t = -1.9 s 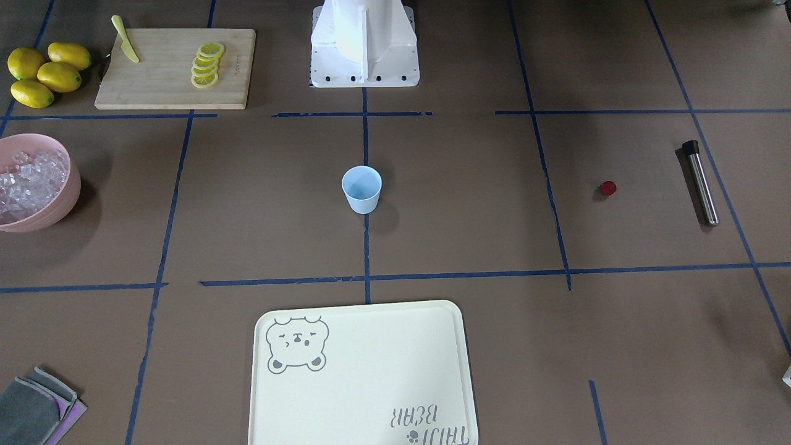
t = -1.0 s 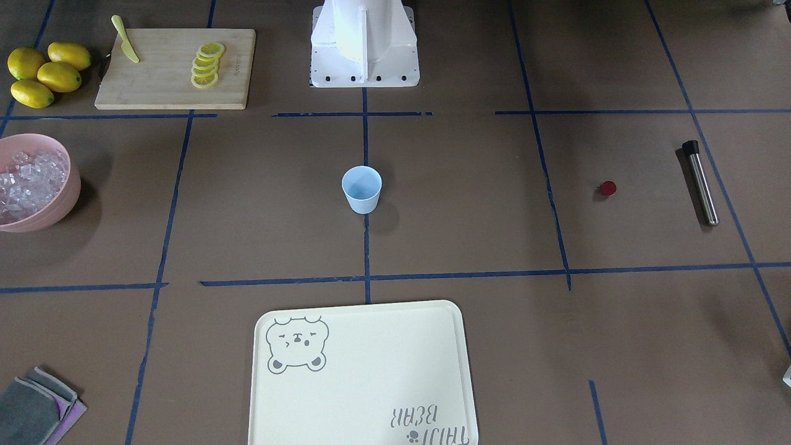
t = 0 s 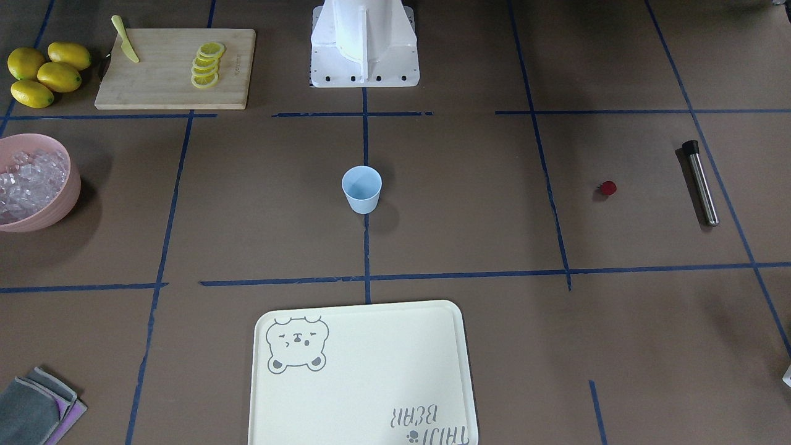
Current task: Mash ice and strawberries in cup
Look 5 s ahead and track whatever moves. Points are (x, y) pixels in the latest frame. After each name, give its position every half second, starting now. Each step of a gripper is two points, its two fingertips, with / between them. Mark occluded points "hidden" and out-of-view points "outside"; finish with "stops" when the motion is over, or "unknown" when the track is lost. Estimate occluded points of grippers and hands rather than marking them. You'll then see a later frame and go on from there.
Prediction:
clear ice cube: (36, 180) (36, 180) (36, 180) (36, 180) (36, 180) (36, 180) (36, 180) (36, 180) (36, 180) (72, 176) (126, 170)
robot's right gripper: outside outside outside outside (12, 171)/outside (30, 172)/(2, 152) (43, 176)/(17, 157) (44, 182)/(20, 165) (39, 179)/(30, 172) (43, 175)/(33, 168) (80, 170)/(70, 165)

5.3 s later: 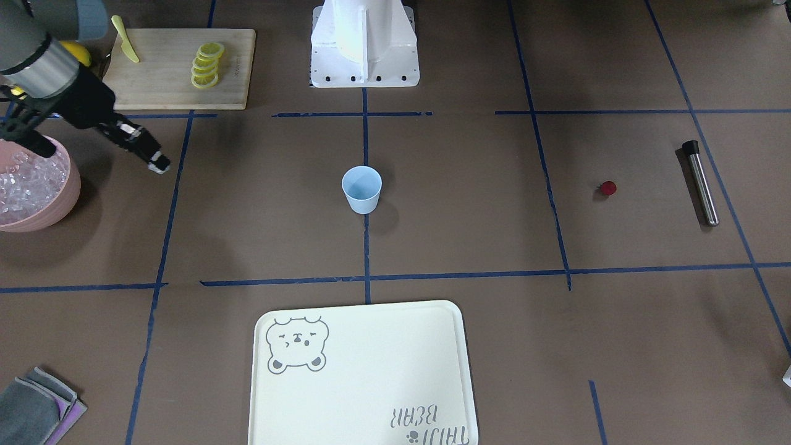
clear ice cube: (159, 166) (272, 174) (355, 181) (361, 188) (365, 193) stops
robot's right gripper: (168, 166)/(158, 162) (313, 175)/(303, 171) (362, 179)/(351, 176) (367, 177)/(356, 173) (373, 176)/(341, 166) (265, 182)/(230, 169) (117, 170)/(71, 172) (29, 165)/outside (19, 160)/outside (21, 165)/outside (25, 167)/outside

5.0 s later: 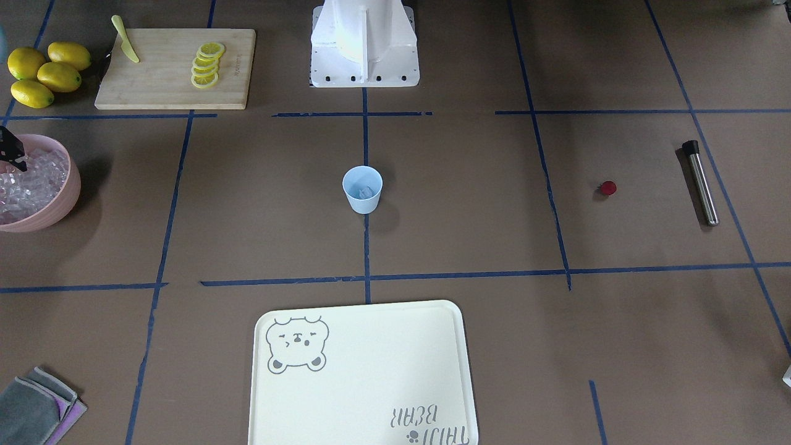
clear ice cube: (25, 169) (28, 165) (31, 162) (51, 158) (190, 158) (289, 161) (329, 168) (364, 175) (363, 183) (362, 191) (361, 195)
robot's left gripper: outside outside outside outside outside outside outside outside outside outside outside/(785, 140)
robot's right gripper: (25, 168)/outside (15, 175)/(0, 179) (16, 170)/(4, 175) (54, 155)/(43, 159) (183, 151)/(173, 154) (332, 158)/(322, 159) (370, 167)/(360, 168) (374, 170)/(359, 172) (380, 163)/(340, 167) (278, 171)/(236, 178) (121, 162)/(75, 176)

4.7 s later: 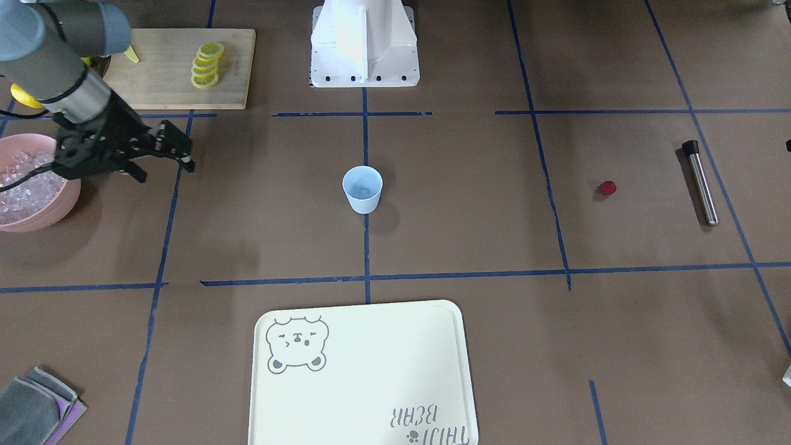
clear ice cube: (28, 188) (28, 188) (28, 188) (28, 188) (28, 188) (28, 188) (28, 188) (73, 178) (232, 159) (280, 164) (324, 169)
robot's left gripper: outside/(790, 149) outside/(783, 137) stops
robot's right gripper: (197, 169)/(153, 179) (71, 159)/(22, 176) (32, 178)/outside (46, 189)/outside (49, 186)/(5, 205) (44, 183)/(11, 198) (35, 187)/(24, 192) (77, 177)/(66, 181) (237, 157)/(227, 159) (361, 158)/(351, 159) (379, 162)/(369, 163)

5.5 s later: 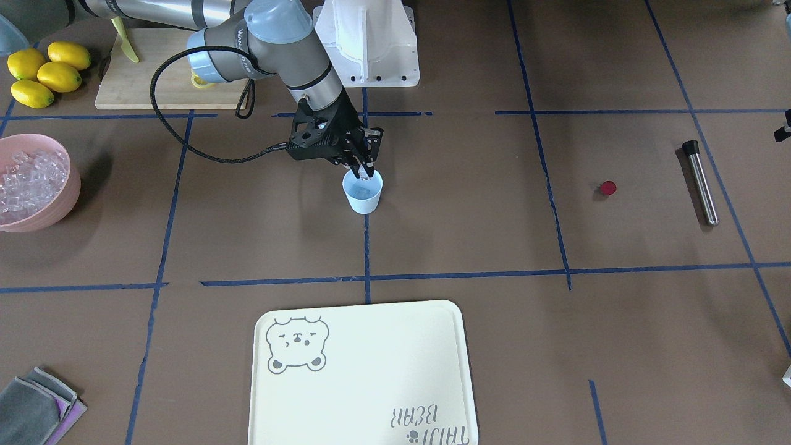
clear ice cube: (365, 174) (365, 182) (366, 189) stops
red strawberry: (607, 188) (607, 188) (607, 188) (607, 188) (607, 188) (607, 188) (607, 188) (598, 187) (516, 180) (435, 174) (389, 175)
robot's left gripper: outside/(778, 138) outside/(777, 138) (780, 158)/(740, 146) (703, 173)/(665, 170) (649, 181)/(612, 185) (632, 183)/(594, 185) (626, 183)/(589, 185) (610, 186)/(595, 187) (561, 193)/(548, 193) (441, 177)/(428, 176) (377, 177)/(364, 176)
robot's right gripper: (371, 172)/(361, 173) (373, 173)/(353, 175) (359, 166)/(317, 170) (281, 166)/(238, 172) (270, 168)/(227, 175) (269, 170)/(226, 176) (268, 170)/(225, 177) (265, 169)/(222, 176) (237, 173)/(194, 178) (205, 182)/(161, 186) (197, 185)/(152, 189)

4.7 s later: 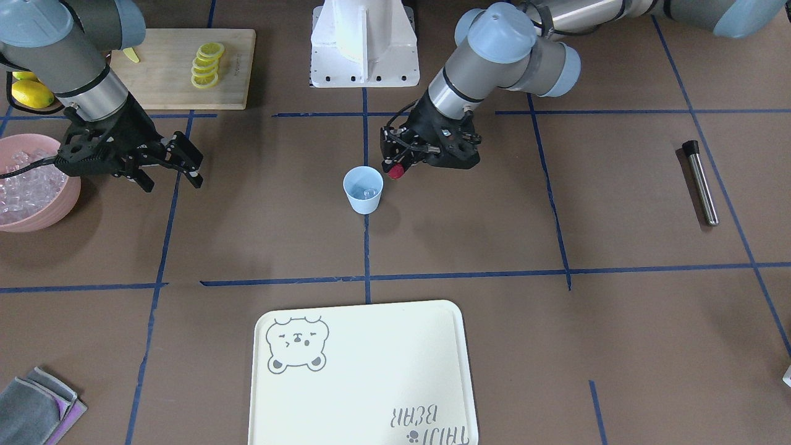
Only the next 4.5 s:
red strawberry: (395, 171) (383, 180) (371, 189) (361, 197) stops
robot's left gripper: (399, 170)/(385, 169) (370, 182)/(356, 181) (384, 178)/(349, 176) (469, 177)/(430, 175) (624, 189)/(583, 181) (735, 196)/(691, 189) (739, 194)/(699, 189) (732, 190)/(695, 188) (729, 194)/(693, 192) (723, 194)/(688, 193)
robot's right gripper: (199, 184)/(154, 188) (197, 185)/(152, 189) (196, 186)/(150, 190) (143, 194)/(93, 199) (64, 203)/(4, 210) (48, 199)/outside (49, 199)/outside stops

